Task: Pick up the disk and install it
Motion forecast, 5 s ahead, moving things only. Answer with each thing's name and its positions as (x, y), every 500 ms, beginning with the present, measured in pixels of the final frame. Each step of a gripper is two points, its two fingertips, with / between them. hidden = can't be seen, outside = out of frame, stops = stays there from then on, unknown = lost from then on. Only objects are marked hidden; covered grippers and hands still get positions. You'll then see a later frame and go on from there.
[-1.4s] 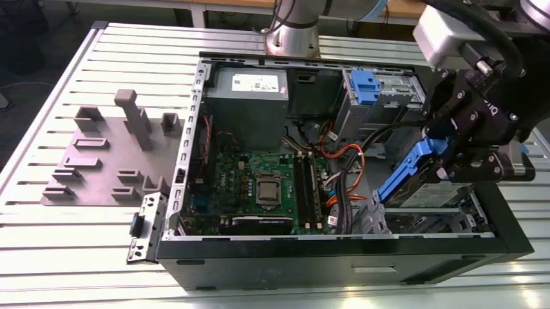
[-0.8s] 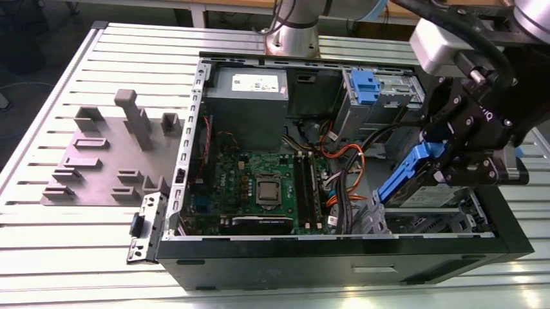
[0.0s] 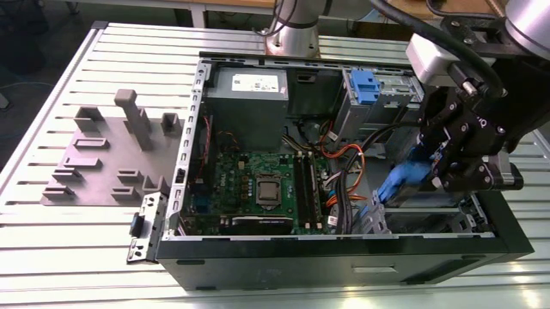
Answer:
hard disk in blue caddy: (417, 197) (415, 201) (414, 205) (412, 210) stops
gripper: (417, 162)/(425, 186) (414, 161)/(425, 190) (416, 159)/(427, 189) (416, 159)/(428, 188) (416, 159)/(428, 188) (418, 166)/(424, 181) (421, 172)/(422, 175) stops

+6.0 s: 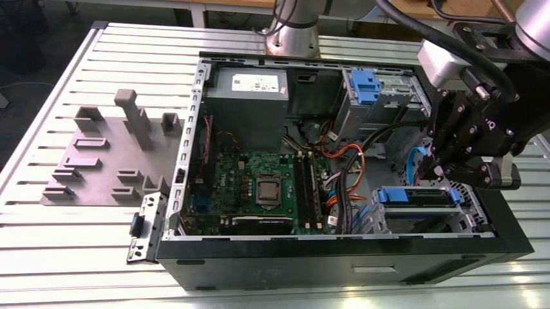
gripper: (428, 174)/(428, 174) (428, 174)/(428, 174) (428, 174)/(428, 174) (430, 174)/(430, 174) (430, 174)/(430, 174) (431, 174)/(431, 174) (455, 174)/(455, 175) stops

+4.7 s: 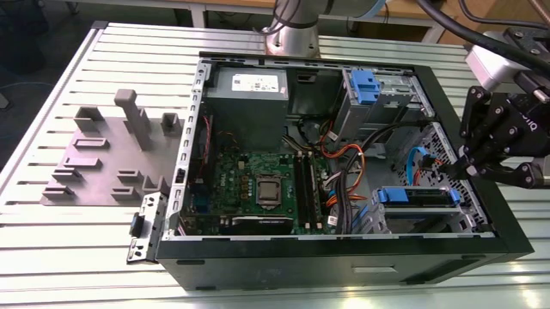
gripper: (458, 173)/(458, 174) (456, 169)/(456, 169) (460, 168)/(460, 169) (462, 168)/(462, 168) (464, 168)/(464, 168) (464, 168)/(464, 168) (462, 167)/(462, 168) (459, 165)/(459, 165) (455, 163)/(455, 164) stops

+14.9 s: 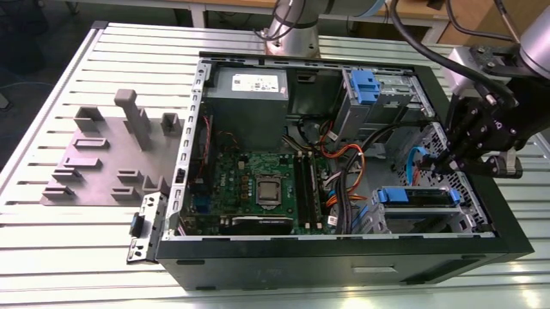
gripper: (443, 165)/(444, 169) (444, 167)/(445, 170) (444, 171)/(445, 175) (443, 175)/(444, 179) (440, 176)/(442, 180) (442, 177)/(443, 181) (443, 182)/(445, 186) stops

